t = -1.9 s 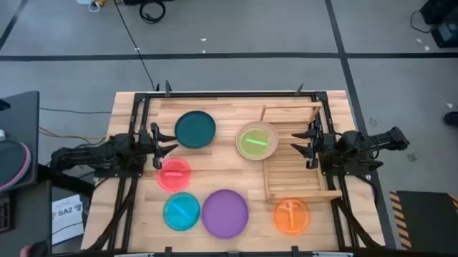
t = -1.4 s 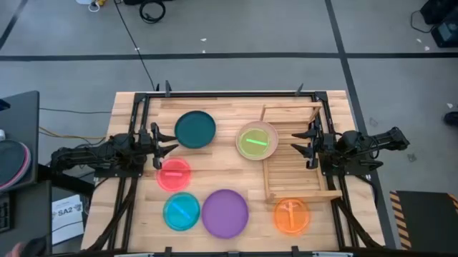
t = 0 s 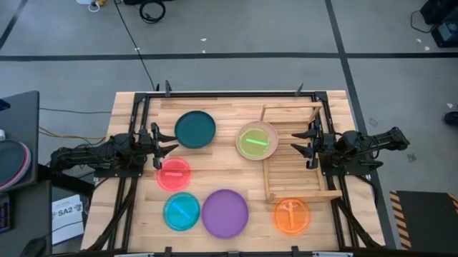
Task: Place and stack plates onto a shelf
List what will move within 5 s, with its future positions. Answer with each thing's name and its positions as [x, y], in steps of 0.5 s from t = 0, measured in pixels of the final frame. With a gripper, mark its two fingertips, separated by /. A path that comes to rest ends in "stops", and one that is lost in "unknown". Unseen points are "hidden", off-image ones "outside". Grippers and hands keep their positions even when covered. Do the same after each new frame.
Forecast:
robot's right gripper: [291, 143]/[292, 134] [291, 143]/[292, 134] [294, 141]/[294, 133] [299, 138]/[297, 127] [287, 128]/[289, 119] [273, 118]/[280, 111] [264, 120]/[272, 115] [261, 127]/[269, 122] [261, 135]/[269, 129] [264, 137]/[271, 131] [265, 139]/[273, 133]

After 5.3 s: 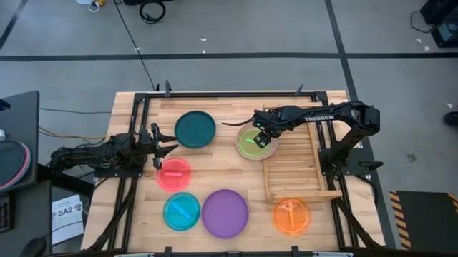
translucent green plate: [255, 142] [255, 142] [254, 142] [253, 143] [253, 143] [254, 145] [254, 145] [257, 145] [265, 153] [275, 161] [291, 169]
robot's right gripper: [264, 138]/[272, 132] [263, 138]/[271, 132] [262, 141]/[270, 135] [262, 142]/[268, 136] [263, 140]/[267, 138] [265, 139]/[265, 139] [263, 137]/[264, 137] [266, 132]/[266, 132] [274, 138]/[274, 138] [284, 144]/[284, 144] [308, 154]/[308, 154]

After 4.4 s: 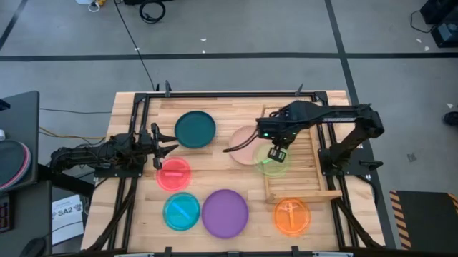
translucent green plate: [272, 160] [287, 167] [300, 174] [298, 176] [296, 178] [292, 178] stops
robot's right gripper: [280, 144]/[280, 144] [307, 152]/[307, 152] [307, 163]/[307, 162] [304, 165]/[305, 165] [304, 168]/[304, 167] [303, 169]/[305, 165] [302, 170]/[306, 163] [300, 170]/[304, 163] [280, 148]/[286, 145] [268, 137]/[275, 135] [266, 139]/[273, 137]

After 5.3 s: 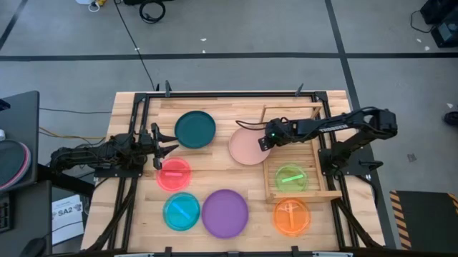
pale pink plate: [250, 145] [250, 146] [253, 149] [266, 146] [281, 142] [290, 140] stops
robot's right gripper: [265, 142]/[271, 139] [267, 141]/[268, 140] [266, 141]/[267, 140] [278, 137]/[278, 137] [300, 132]/[301, 132] [307, 128]/[308, 128] [307, 131]/[308, 131] [305, 131]/[307, 130] [304, 131]/[309, 130] stops

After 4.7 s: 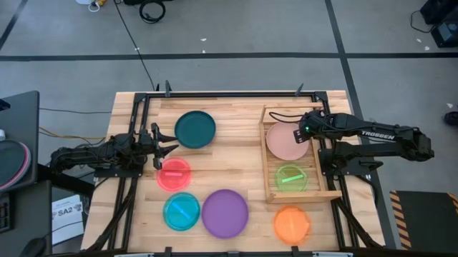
robot's right gripper: [302, 132]/[312, 129] [301, 134]/[311, 130] [296, 131]/[305, 126] [282, 136]/[287, 130] [274, 180]/[275, 170] [283, 215]/[286, 201] [306, 225]/[316, 215] [314, 228]/[324, 218] [316, 232]/[328, 227] [313, 234]/[323, 229] [308, 231]/[317, 226]

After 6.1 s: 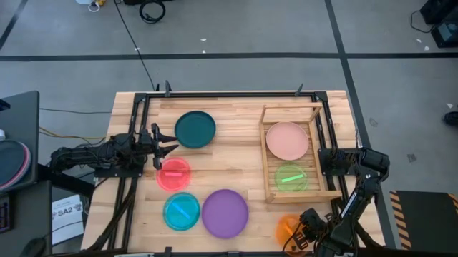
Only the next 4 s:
translucent orange plate: [295, 234] [293, 236] [291, 237] [287, 238] [277, 236] [268, 233] [260, 231] [259, 215] [272, 186]
robot's right gripper: [306, 230]/[309, 228] [307, 230]/[307, 230] [306, 230]/[306, 230] [301, 230]/[301, 230] [293, 228]/[293, 228] [283, 223]/[283, 223] [276, 219]/[276, 219] [273, 201]/[273, 201] [287, 169]/[287, 169]

